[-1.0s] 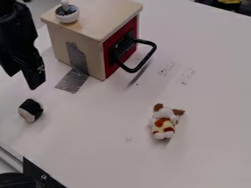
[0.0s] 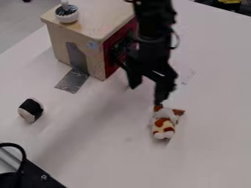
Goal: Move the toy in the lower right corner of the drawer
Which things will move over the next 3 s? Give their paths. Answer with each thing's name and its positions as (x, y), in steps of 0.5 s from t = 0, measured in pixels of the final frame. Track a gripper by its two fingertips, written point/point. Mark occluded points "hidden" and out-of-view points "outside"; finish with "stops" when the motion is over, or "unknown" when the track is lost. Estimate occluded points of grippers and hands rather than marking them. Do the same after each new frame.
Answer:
white and brown plush dog: (165, 121) (165, 121) (164, 123) (155, 112) (123, 111) (74, 139) (68, 144)
black robot gripper: (133, 89)/(158, 104) (151, 102)/(176, 120) (154, 115)/(176, 128) (149, 102)/(167, 113) (121, 100)/(135, 113) (75, 129)/(85, 141) (70, 135)/(79, 148)

